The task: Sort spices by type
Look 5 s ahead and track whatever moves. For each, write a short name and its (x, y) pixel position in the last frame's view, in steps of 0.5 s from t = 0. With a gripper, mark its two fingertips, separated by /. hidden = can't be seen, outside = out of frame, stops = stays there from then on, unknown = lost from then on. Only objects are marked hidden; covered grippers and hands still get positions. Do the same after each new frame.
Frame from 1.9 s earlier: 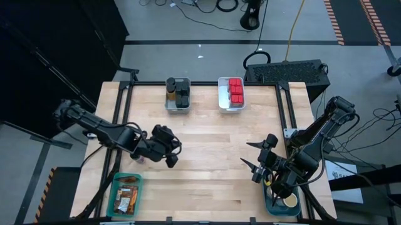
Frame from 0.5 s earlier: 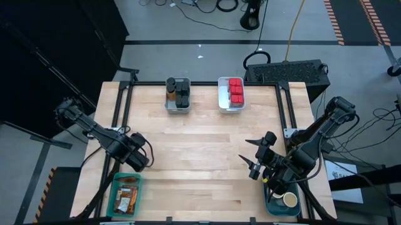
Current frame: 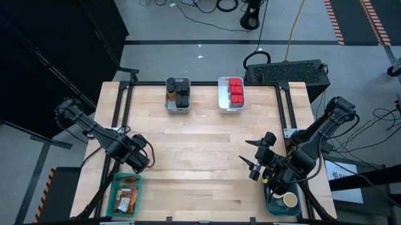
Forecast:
robot's left gripper: (133, 154)/(134, 155) (130, 149)/(135, 155) (130, 147)/(138, 156) (132, 149)/(140, 158) (131, 149)/(139, 159) (135, 153)/(142, 162) (136, 154)/(141, 161) (153, 140)/(157, 148) (160, 119)/(165, 127) (159, 102)/(163, 110) (163, 97)/(163, 105)

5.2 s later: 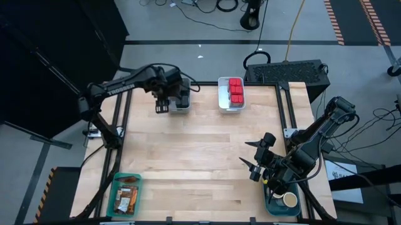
robot's left gripper: (163, 94)/(164, 102) (165, 91)/(166, 100) (165, 93)/(165, 101) (168, 92)/(168, 100) (169, 93)/(169, 101) (171, 93)/(171, 101) (169, 91)/(170, 100) (171, 94)/(171, 104) (189, 112)/(189, 117) (189, 119)/(189, 119) (190, 115)/(190, 115)

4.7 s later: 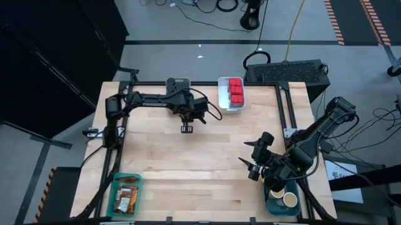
robot's left gripper: (189, 118)/(189, 118) (191, 113)/(191, 113) (191, 110)/(191, 110) (188, 109)/(188, 109) (185, 110)/(185, 110) (189, 112)/(189, 113) (195, 146)/(195, 146) (196, 164)/(196, 164) (184, 142)/(184, 142) (166, 125)/(166, 125) (153, 121)/(153, 121)
robot's right gripper: (239, 157)/(244, 144) (239, 157)/(244, 144) (239, 157)/(244, 144) (239, 157)/(244, 143) (239, 157)/(244, 143) (239, 156)/(244, 142) (238, 156)/(243, 143) (222, 166)/(223, 151) (210, 152)/(211, 136) (209, 138)/(210, 122) (226, 129)/(229, 113)

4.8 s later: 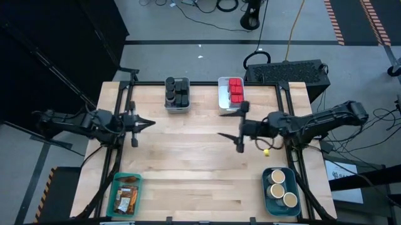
robot's left gripper: (156, 122)/(156, 123) (151, 118)/(151, 119) (138, 111)/(138, 111) (142, 114)/(142, 114) (148, 118)/(148, 119) (156, 125)/(156, 125) stops
robot's right gripper: (216, 132)/(218, 117) (237, 124)/(241, 109) (253, 121)/(257, 106) (259, 121)/(263, 107) (260, 123)/(263, 109) (259, 124)/(262, 110) (258, 124)/(261, 111) (257, 125)/(260, 111) (256, 123)/(258, 116) (254, 120)/(254, 120) (252, 122)/(252, 122)

